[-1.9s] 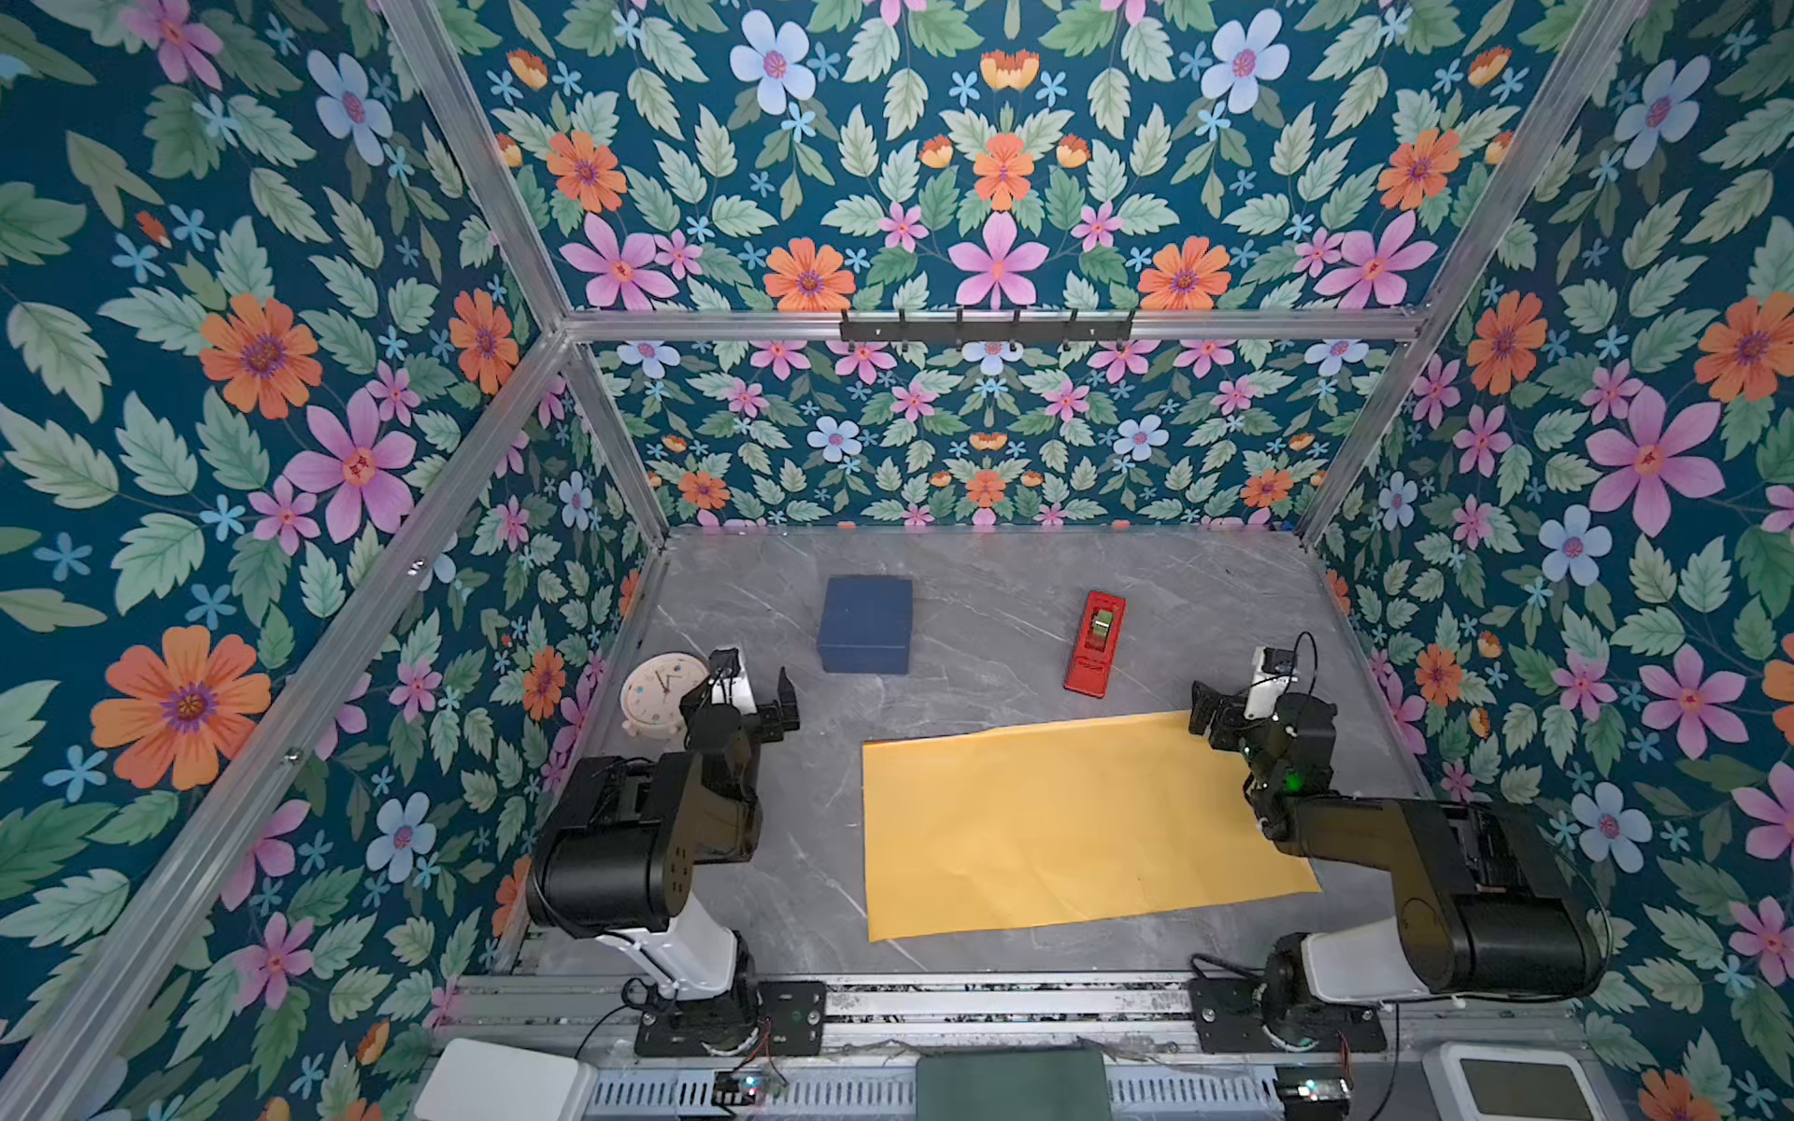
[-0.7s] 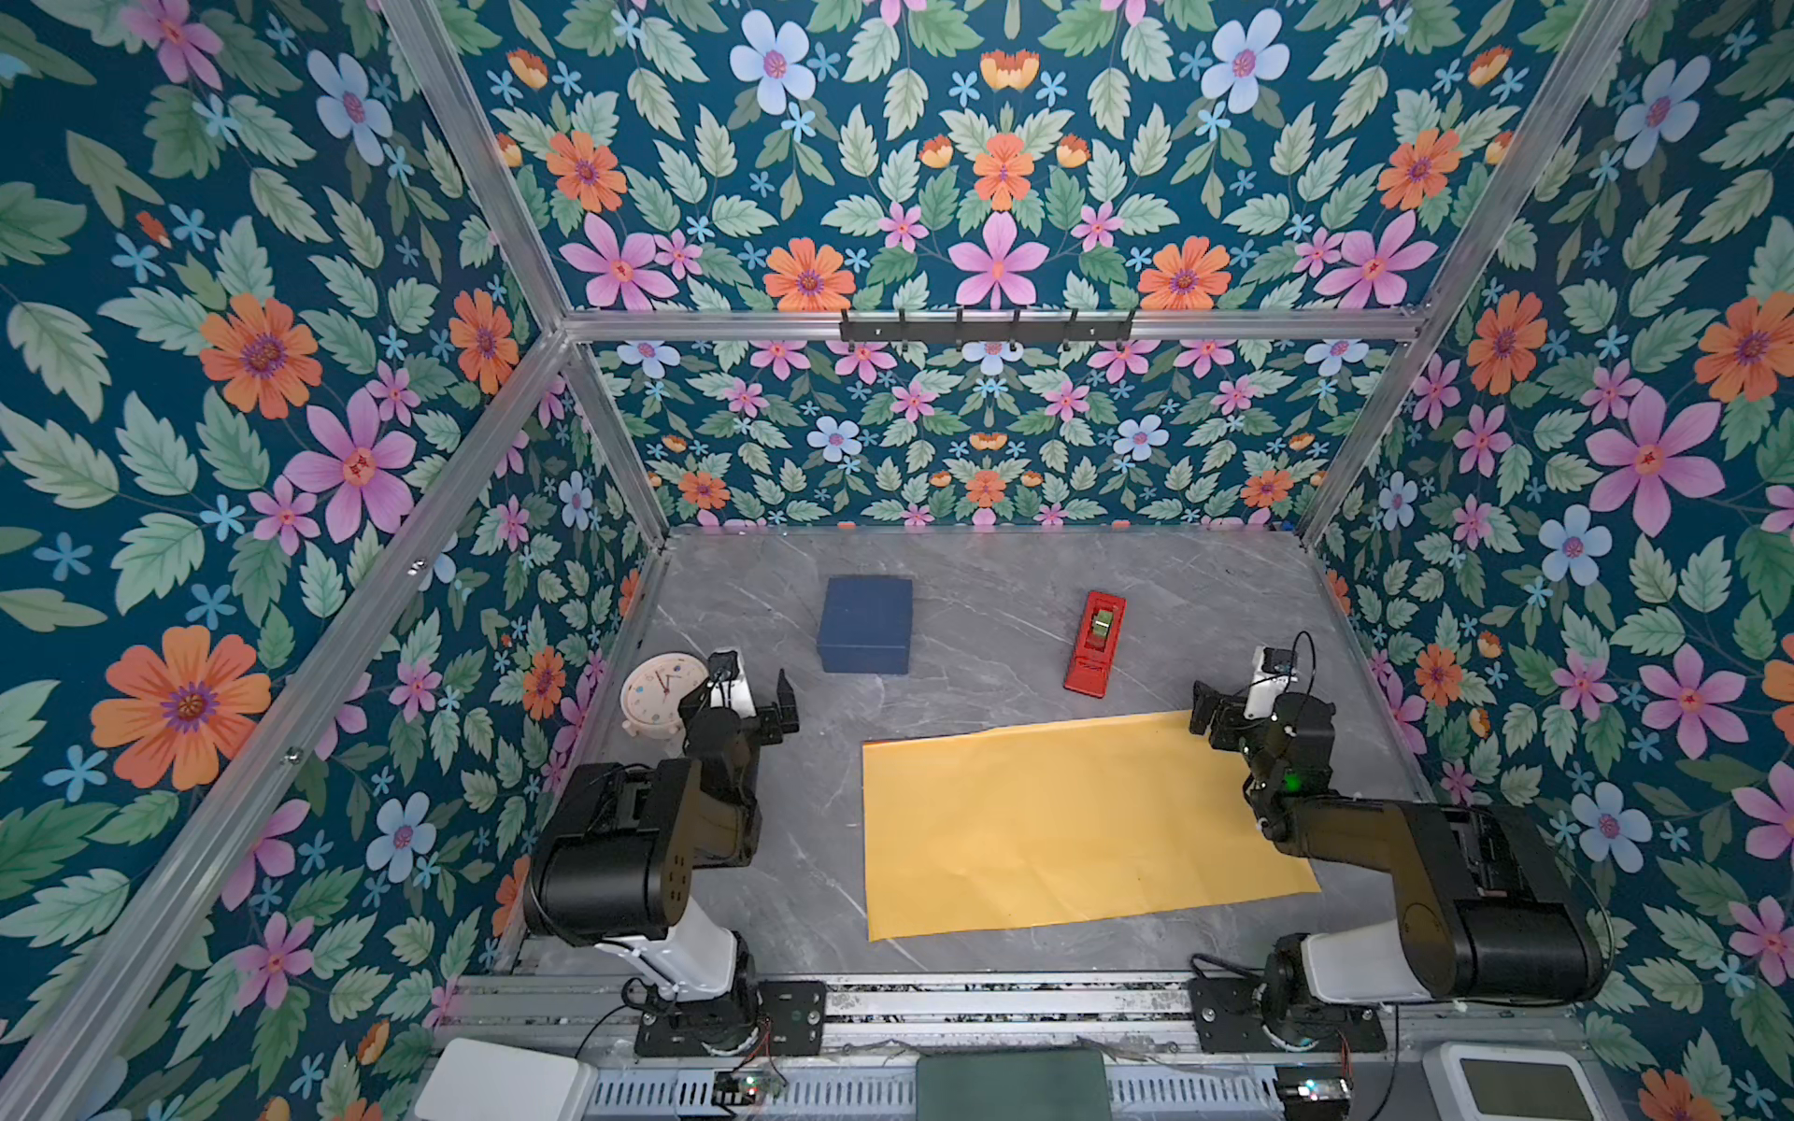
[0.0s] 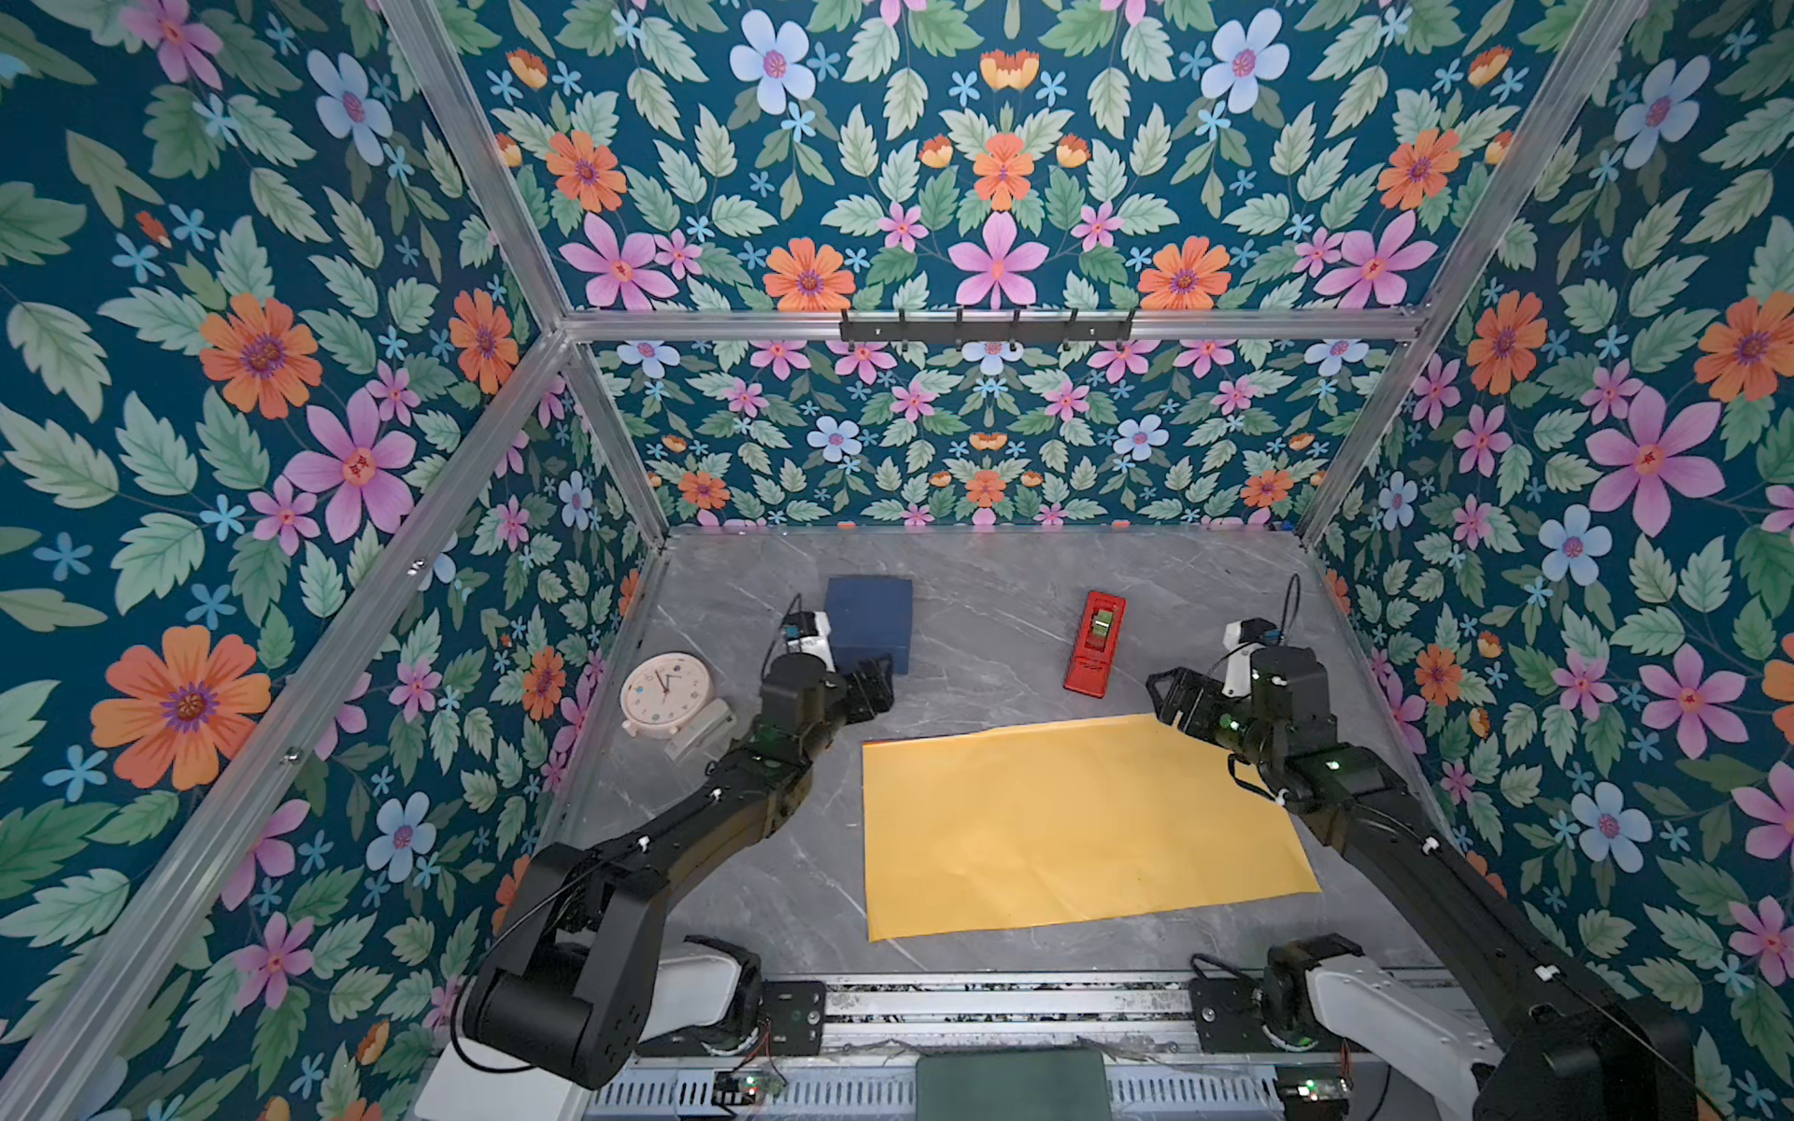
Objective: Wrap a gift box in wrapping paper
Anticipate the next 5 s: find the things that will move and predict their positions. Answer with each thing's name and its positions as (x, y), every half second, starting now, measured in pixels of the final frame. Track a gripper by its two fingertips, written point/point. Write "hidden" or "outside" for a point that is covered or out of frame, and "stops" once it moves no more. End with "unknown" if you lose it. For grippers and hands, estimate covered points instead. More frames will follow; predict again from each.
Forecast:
yellow and orange wrapping paper: (1079, 821) (1079, 821) (1098, 825) (1117, 829) (1113, 821) (1040, 793) (1020, 802) stops
dark blue gift box: (866, 622) (866, 622) (866, 622) (866, 622) (866, 622) (866, 622) (866, 622) (866, 622) (885, 626) (917, 632) (926, 634)
robot's left gripper: (829, 665)/(877, 653) (863, 758)/(909, 747) (873, 752)/(906, 745) (904, 748)/(915, 745) (911, 727)/(913, 727) (847, 709)/(848, 709) (819, 729)/(821, 729) (767, 704)/(810, 687) (810, 607)/(848, 585) (876, 615)/(908, 597) (876, 619)/(910, 598)
robot's right gripper: (1155, 677)/(1205, 697) (1094, 749)/(1137, 762) (1082, 771)/(1119, 785) (1079, 782)/(1111, 797) (1077, 770)/(1109, 784) (1082, 762)/(1115, 775) (1073, 806)/(1108, 816) (1058, 766)/(1093, 776) (1018, 686)/(1058, 700) (997, 643)/(1038, 656) (970, 604)/(1009, 621)

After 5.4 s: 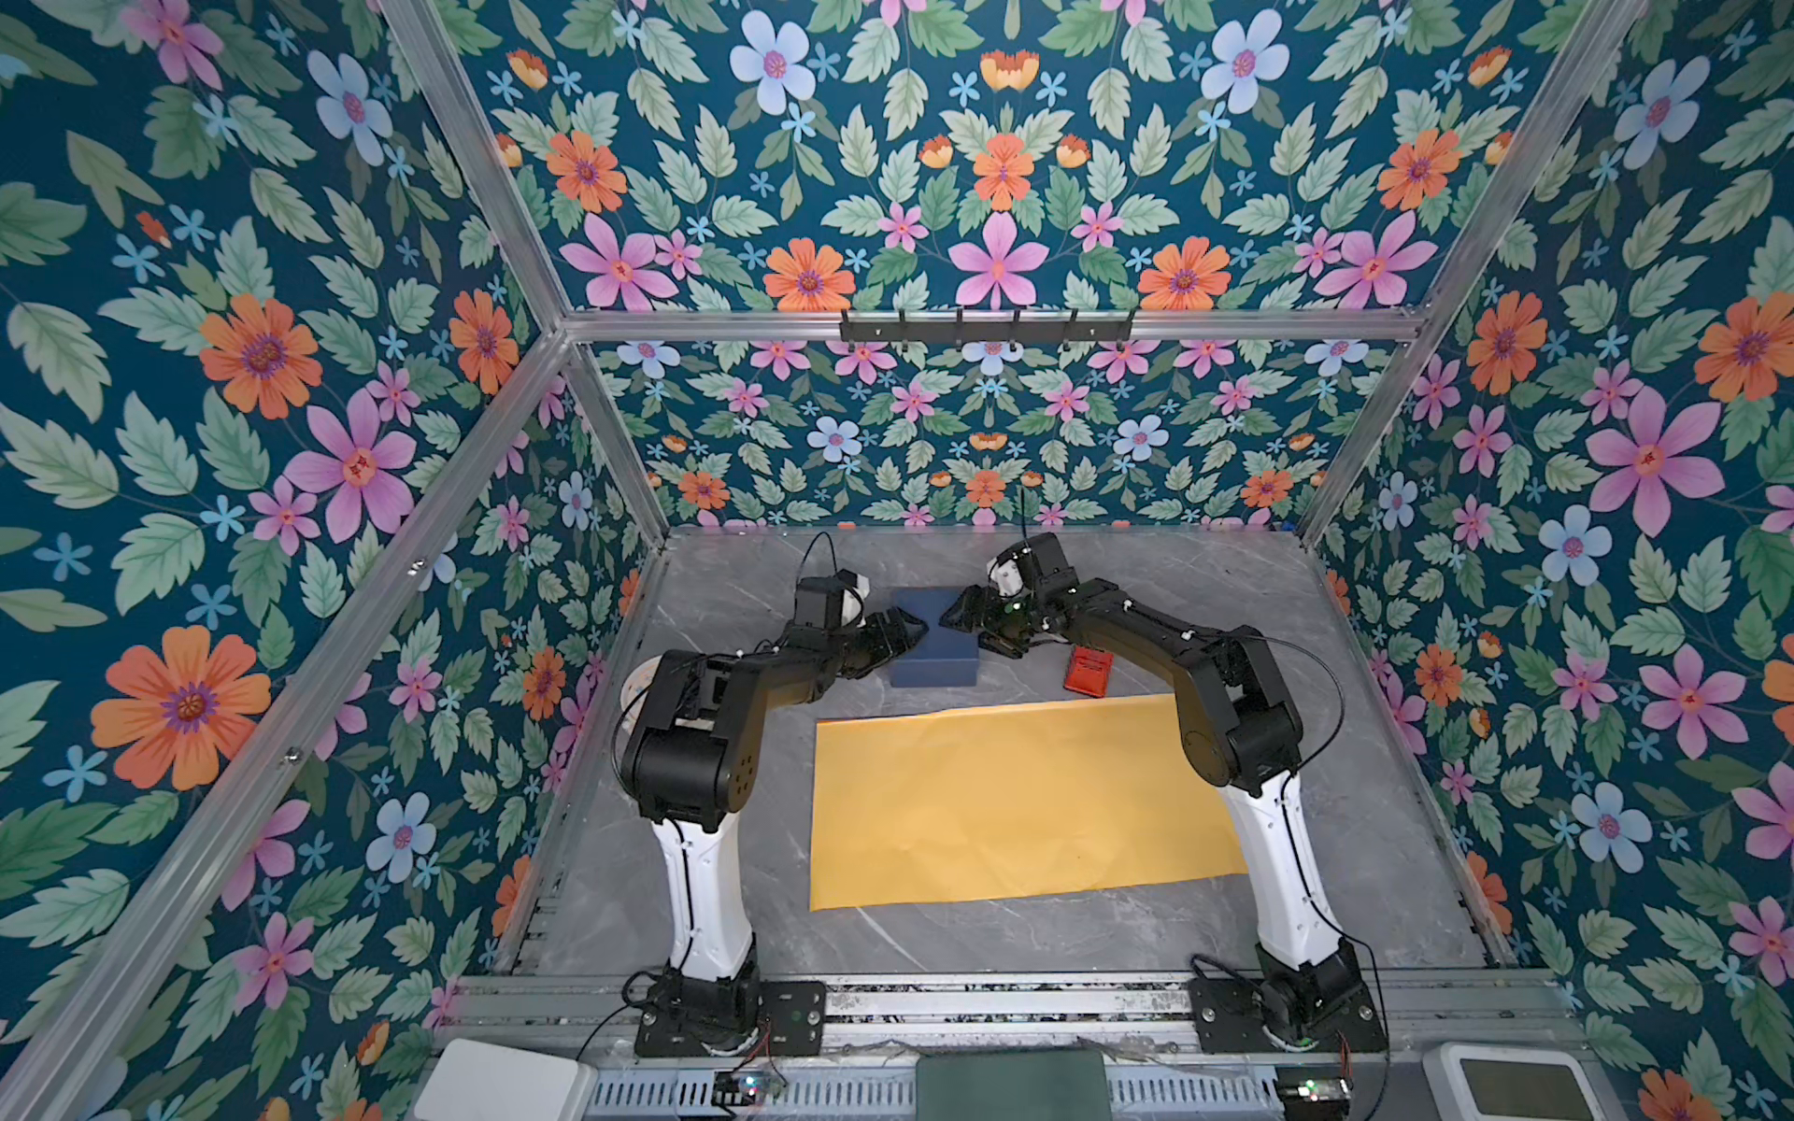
yellow and orange wrapping paper: (1023, 804) (1026, 810) (1037, 830) (1048, 851) (1048, 858) (1043, 859) (1038, 860) (1030, 809) (1000, 775) (995, 771) (1000, 787)
dark blue gift box: (933, 636) (953, 651) (986, 696) (1018, 742) (1032, 771) (1037, 792) (1042, 813) (1026, 760) (996, 729) (992, 726) (995, 741)
robot's left gripper: (895, 646)/(929, 626) (921, 645)/(953, 625) (966, 711)/(1001, 692) (990, 757)/(1029, 739) (1010, 785)/(1057, 775) (1006, 837)/(1055, 829) (969, 839)/(1009, 826) (953, 778)/(985, 763) (912, 720)/(951, 706) (888, 754)/(924, 740) (886, 802)/(921, 786)
robot's right gripper: (941, 619)/(973, 638) (961, 629)/(990, 651) (1002, 699)/(1032, 724) (1027, 747)/(1061, 771) (1046, 778)/(1084, 800) (1042, 801)/(1088, 822) (1081, 750)/(1126, 776) (1094, 774)/(1137, 800) (1070, 815)/(1105, 837) (1089, 756)/(1123, 779) (1105, 813)/(1137, 837)

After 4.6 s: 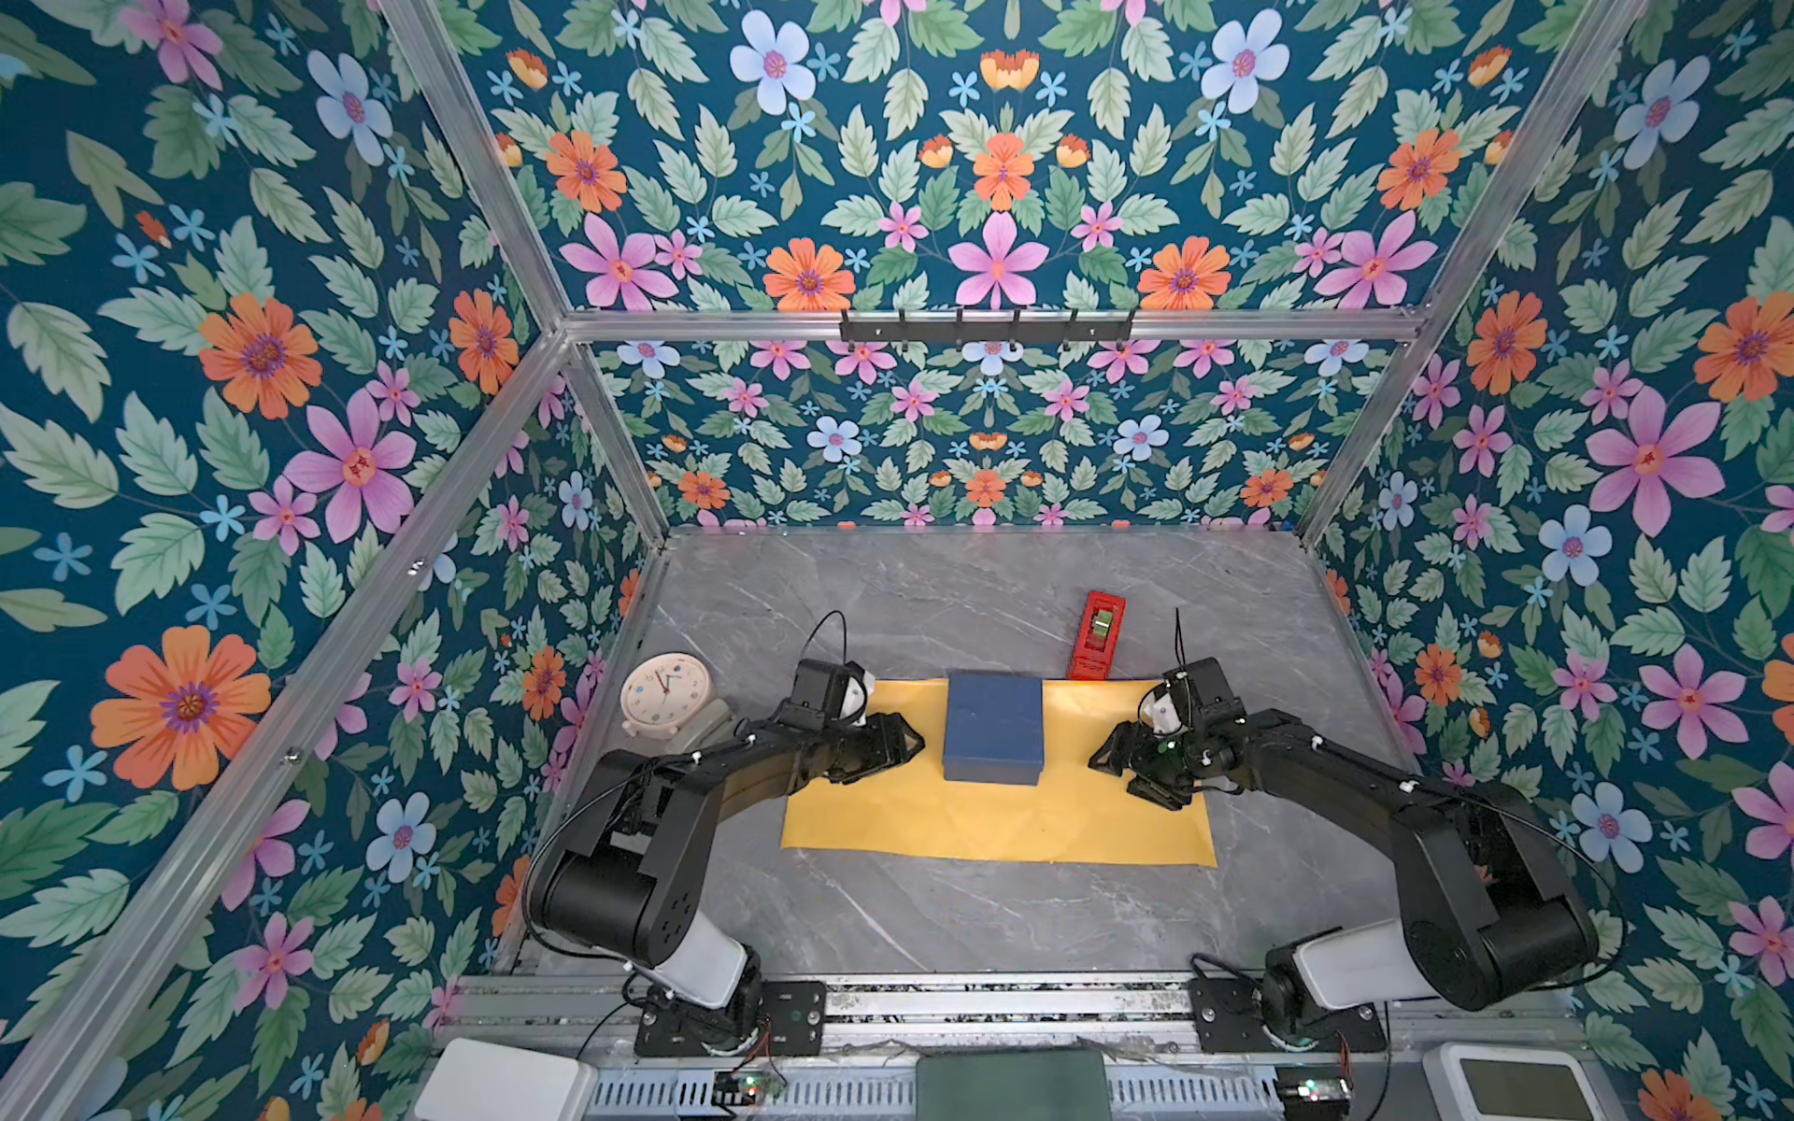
yellow and orange wrapping paper: (995, 771) (1000, 790) (1004, 802) (1003, 804) (1001, 813) stops
dark blue gift box: (992, 726) (996, 743) (998, 754) (997, 757) (995, 768) (995, 771) (994, 775) (993, 780) (992, 785) stops
robot's left gripper: (887, 758)/(923, 744) (888, 807)/(922, 791) (921, 698)/(958, 684) (1009, 673)/(1047, 683) (1011, 711)/(1044, 723) (989, 678)/(1023, 688) (1005, 700)/(1036, 709) (1006, 723)/(1032, 732) (975, 699)/(1006, 703) (964, 726)/(996, 724) (959, 729)/(993, 726)
robot's right gripper: (1090, 762)/(1125, 786) (1108, 814)/(1142, 838) (1080, 752)/(1107, 770) (1080, 772)/(1100, 787) (1079, 772)/(1097, 787) (1077, 760)/(1101, 776) (1075, 847)/(1090, 857) (1071, 839)/(1083, 849) (1080, 832)/(1096, 844) stops

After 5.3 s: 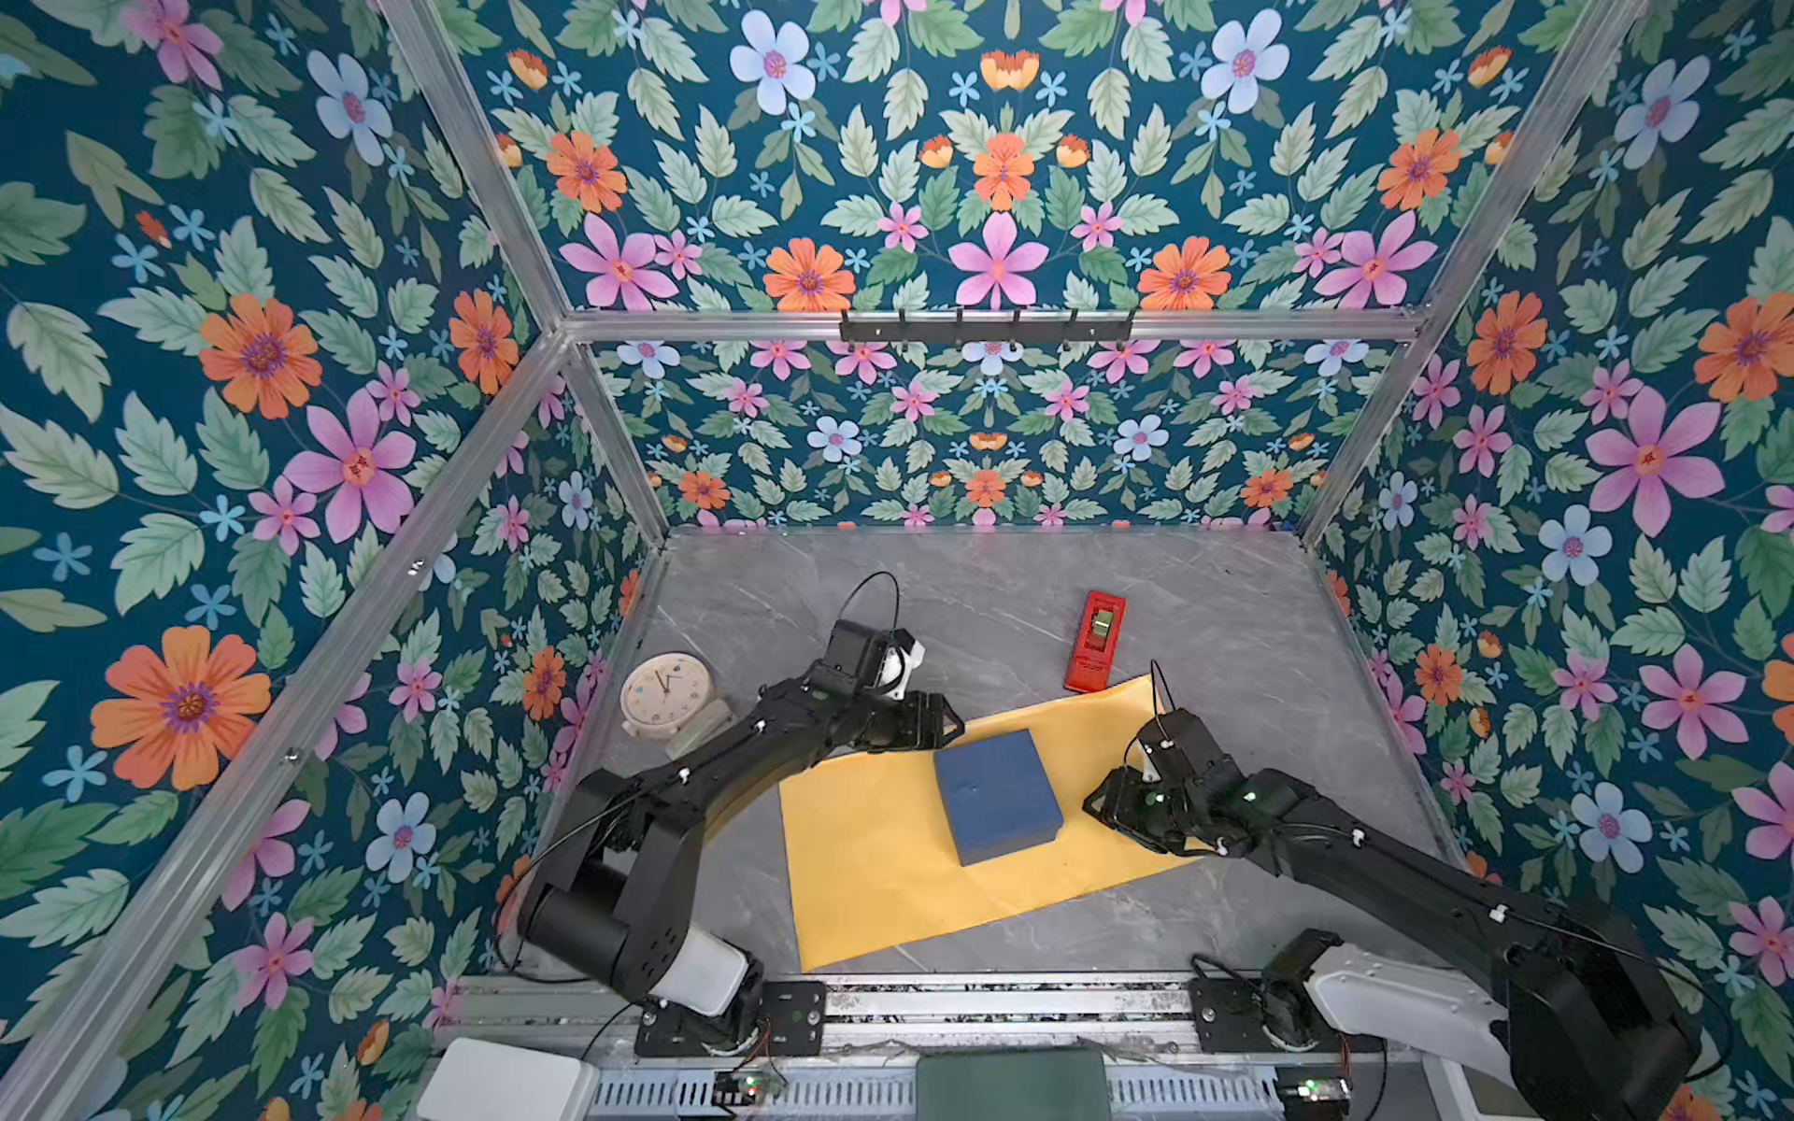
robot's left gripper: (924, 729)/(966, 726) (946, 793)/(983, 777) (948, 785)/(983, 774) (934, 776)/(973, 765) (931, 734)/(976, 727) (927, 733)/(975, 728) (949, 766)/(994, 758) (926, 754)/(976, 748) (928, 749)/(978, 744) (931, 743)/(981, 738) (938, 739)/(987, 732)
robot's right gripper: (1085, 808)/(1111, 822) (1028, 787)/(1062, 803) (1023, 800)/(1046, 813) (1011, 779)/(1037, 792) (1119, 782)/(1177, 813) (1170, 833)/(1235, 872) (1162, 846)/(1223, 885) (1171, 854)/(1232, 896) (1168, 833)/(1216, 873) (1187, 827)/(1211, 850) (1186, 796)/(1187, 797)

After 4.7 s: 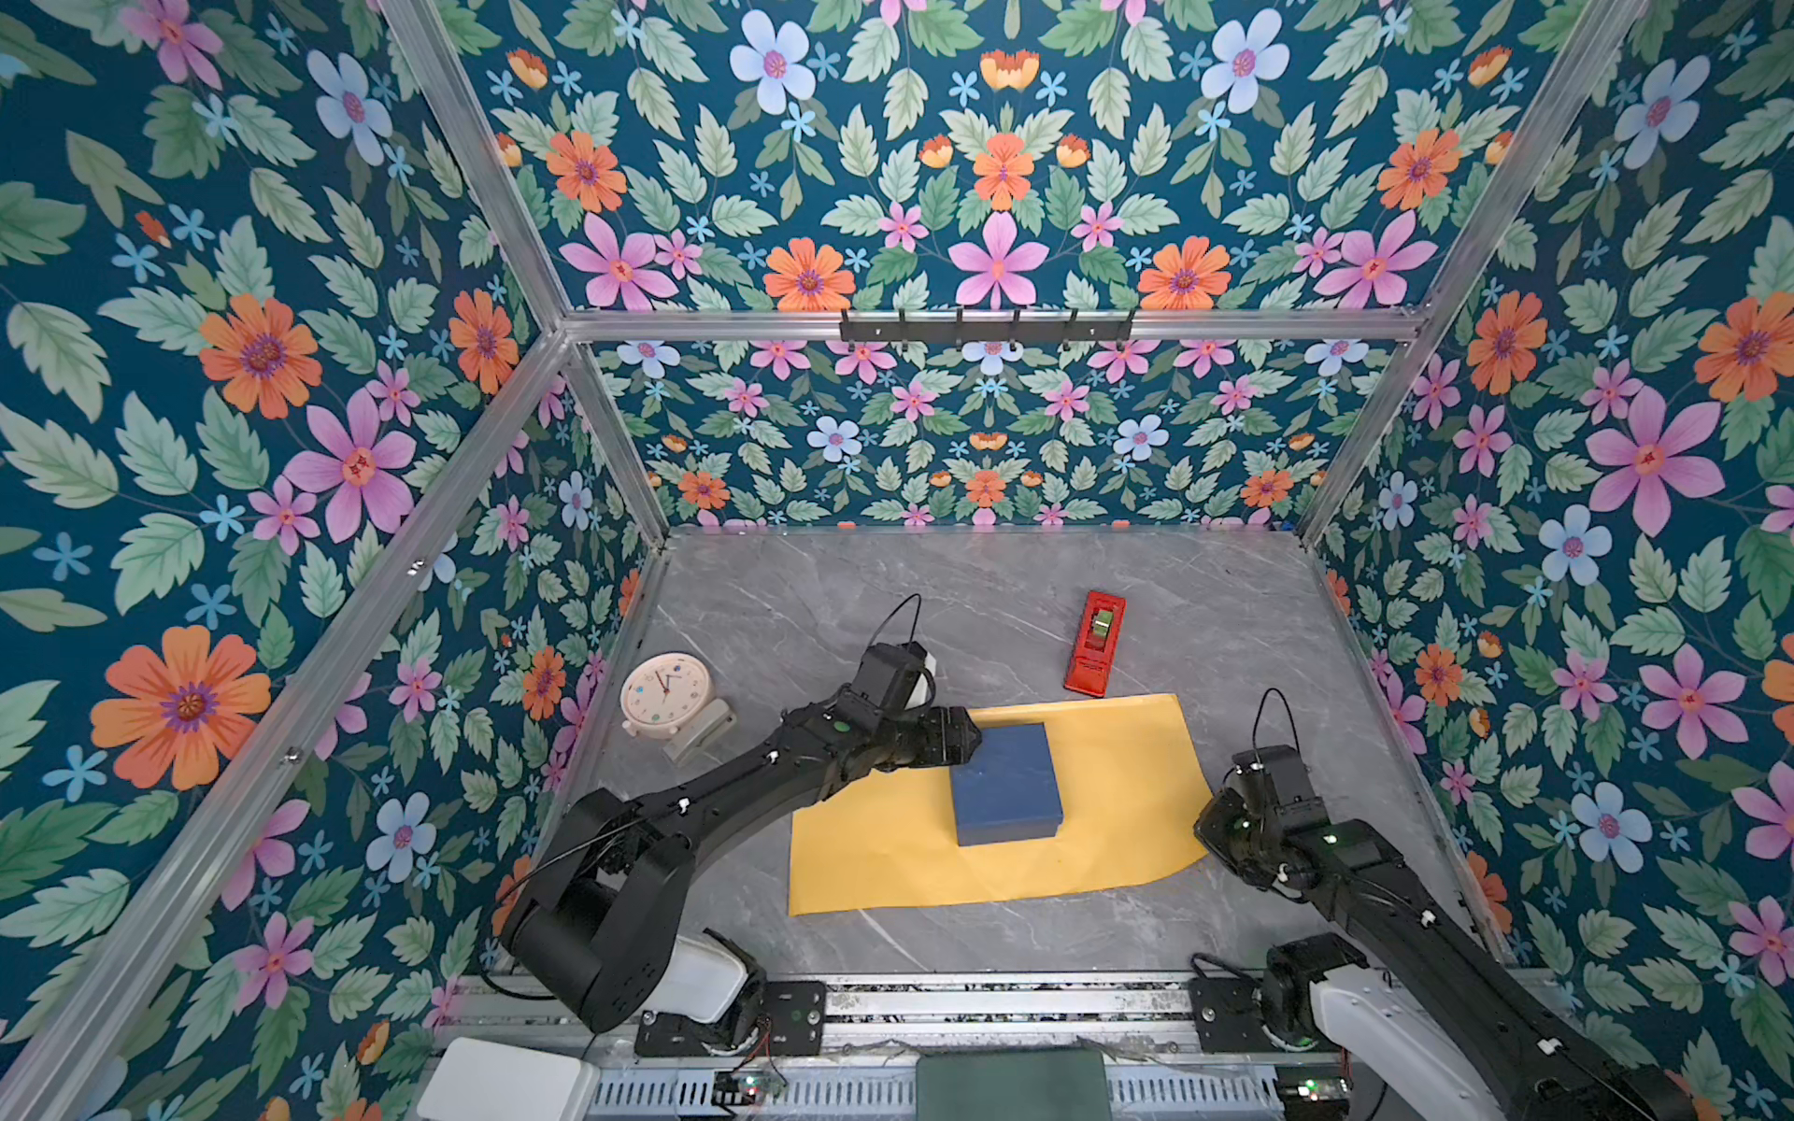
yellow and orange wrapping paper: (998, 804) (984, 802) (960, 802) (954, 802) stops
robot's left gripper: (932, 743)/(981, 738) (947, 735)/(993, 726) (1001, 720)/(1040, 705) (1047, 714)/(1079, 705) (1054, 720)/(1055, 720) (1024, 728)/(1025, 728) (1000, 735)/(1001, 735) (983, 743)/(984, 743) (973, 743)/(974, 743) (966, 752)/(967, 752) (939, 757)/(967, 752)
robot's right gripper: (1197, 828)/(1208, 838) (1159, 783)/(1161, 784) (1078, 782)/(1080, 782) (1052, 785)/(1054, 785) (1047, 790)/(1048, 790) (1044, 766)/(1083, 761) (1047, 735)/(1102, 747) (1023, 739)/(1082, 754) (1015, 748)/(1073, 762) (1013, 761)/(1070, 775) (1009, 769)/(1065, 783)

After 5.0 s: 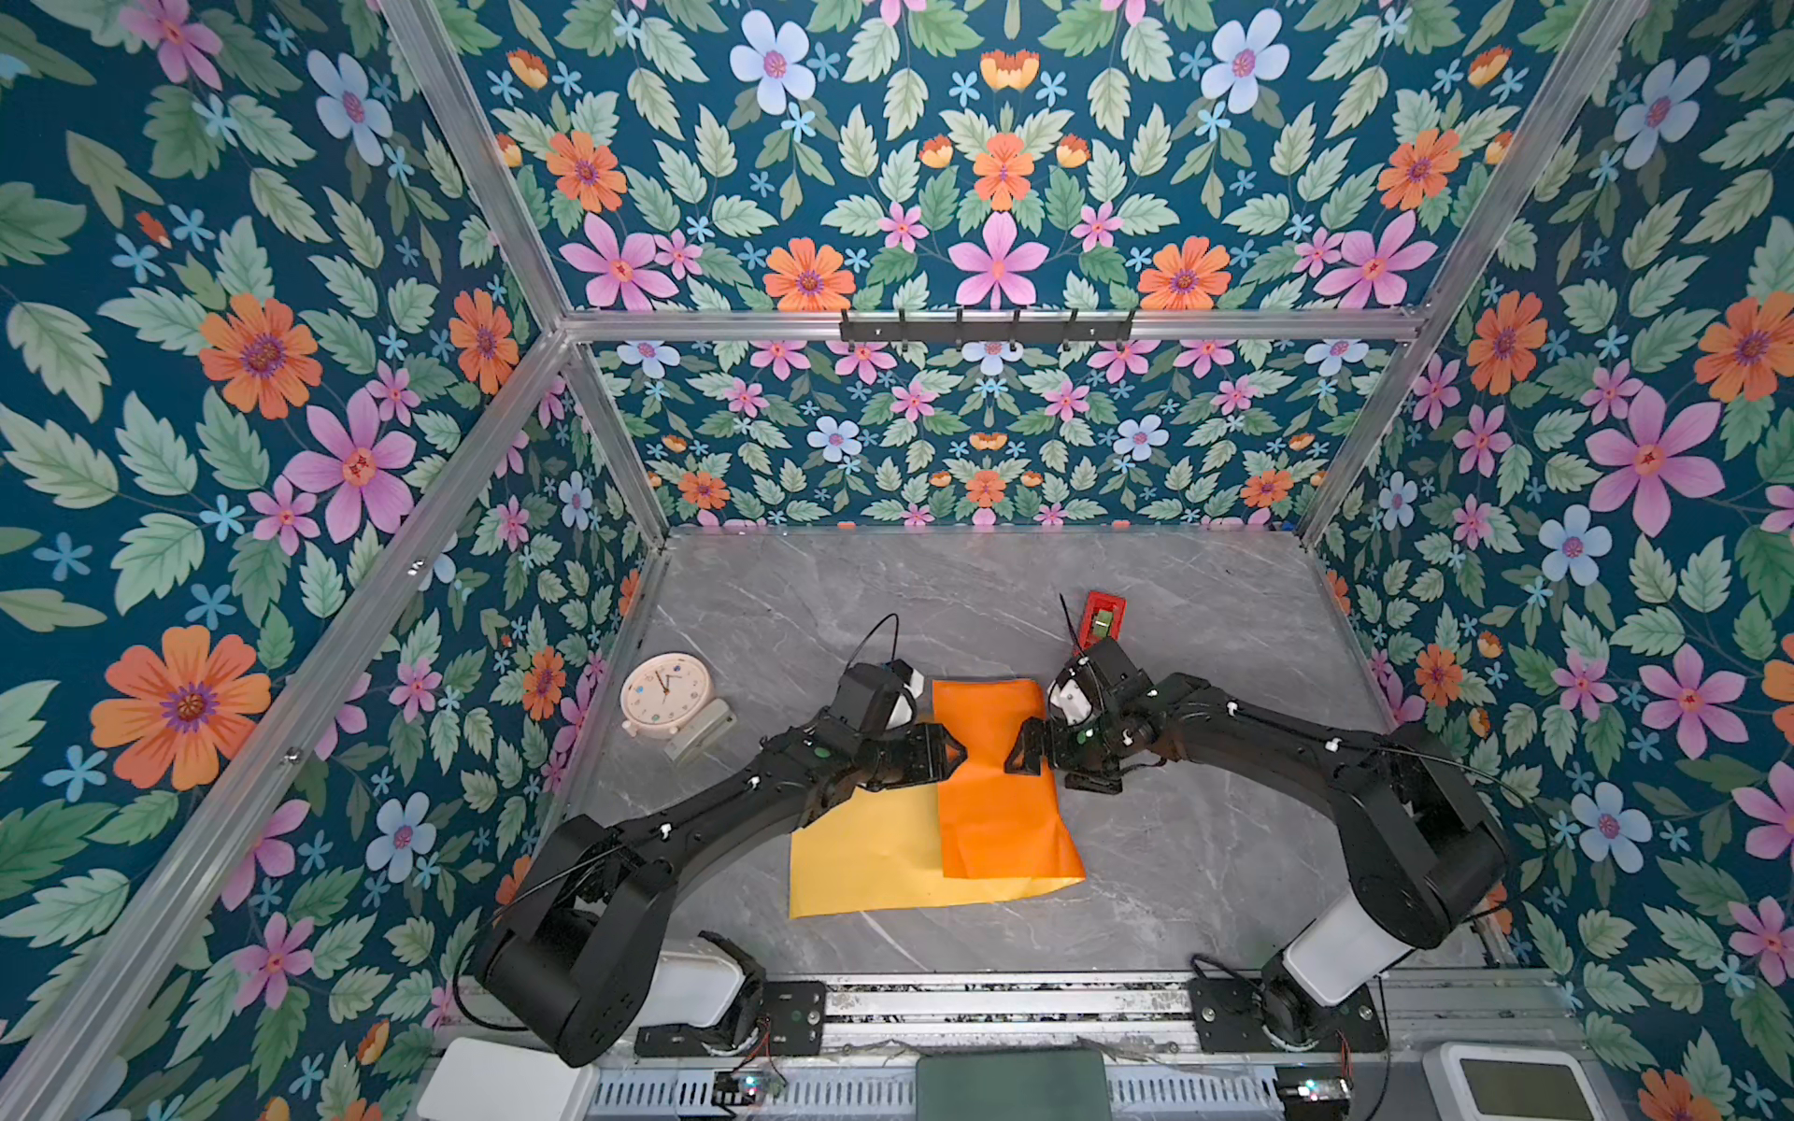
robot's right gripper: (1009, 769)/(1064, 783) (1013, 767)/(1069, 780) (1019, 757)/(1063, 769) (1014, 756)/(1055, 766) (1019, 765)/(1064, 773) (1015, 763)/(1061, 771) (1025, 748)/(1076, 756) (1029, 761)/(1071, 775) (1022, 748)/(1058, 761) (1036, 741)/(1083, 755) (1025, 751)/(1071, 770)

